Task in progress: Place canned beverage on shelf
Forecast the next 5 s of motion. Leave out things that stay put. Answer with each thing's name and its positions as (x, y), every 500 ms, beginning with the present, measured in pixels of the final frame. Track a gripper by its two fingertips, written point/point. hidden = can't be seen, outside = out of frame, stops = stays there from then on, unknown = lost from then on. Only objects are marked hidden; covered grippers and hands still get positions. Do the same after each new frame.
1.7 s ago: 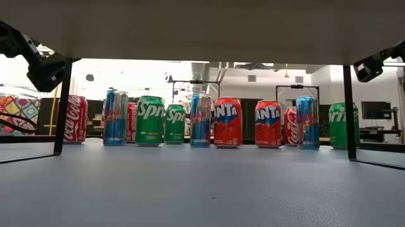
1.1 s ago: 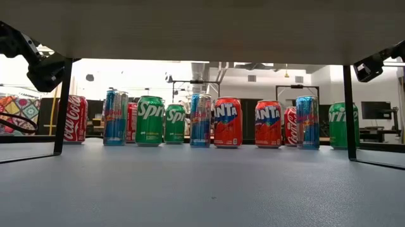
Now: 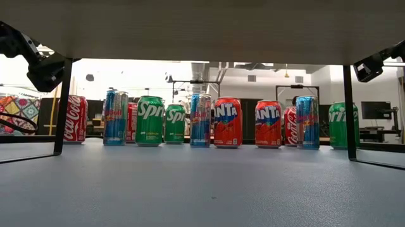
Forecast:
left gripper: (82, 59)/(79, 57) (84, 59)/(81, 59) (87, 62)/(85, 62) (91, 68)/(89, 68) (93, 67)/(90, 66) (92, 58)/(89, 57) outside outside outside outside outside
right gripper: (337, 55)/(339, 54) (337, 55)/(339, 53) (337, 54)/(339, 53) (337, 52)/(340, 51) (339, 45)/(342, 44) (341, 39)/(344, 38) outside outside outside outside outside

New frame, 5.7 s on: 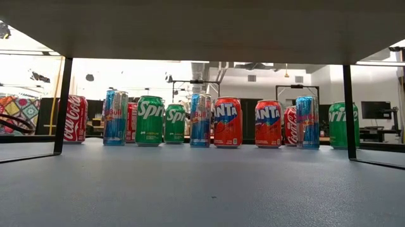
red Coca-Cola can: (72, 120) (72, 120) (72, 120) (72, 120) (72, 120) (72, 120) (73, 120) (74, 120) (76, 120) (80, 120) (81, 120)
left gripper: outside outside (80, 62)/(86, 59) (68, 78)/(75, 80) (68, 78)/(77, 79) (59, 80)/(73, 80) (66, 90)/(70, 89) (73, 99)/(67, 98) (78, 106)/(66, 103) (78, 100)/(75, 97) (81, 87)/(88, 85)

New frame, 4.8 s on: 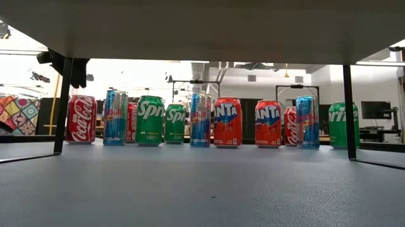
red Coca-Cola can: (81, 120) (81, 120) (81, 120) (81, 120) (83, 120) (89, 97) (96, 66) hidden hidden hidden hidden
left gripper: (77, 88)/(84, 88) (87, 85)/(95, 81) (87, 95)/(84, 92) (86, 105)/(73, 103) (85, 109)/(77, 107) (88, 86)/(82, 84) (93, 54)/(87, 52) outside outside outside outside

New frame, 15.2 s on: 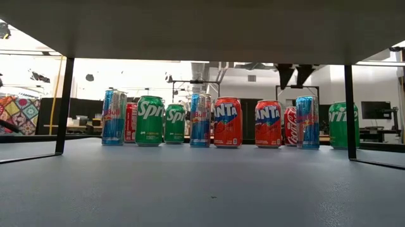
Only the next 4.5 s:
red Coca-Cola can: (295, 127) (295, 127) (295, 127) (295, 126) (294, 123) (292, 115) (279, 85) (261, 59) hidden hidden
right gripper: (282, 90)/(299, 88) (284, 103)/(302, 101) (285, 112)/(304, 110) (285, 112)/(302, 111) (284, 109)/(298, 107) (281, 100)/(294, 98) (270, 70)/(284, 68) (252, 44)/(267, 42) outside outside

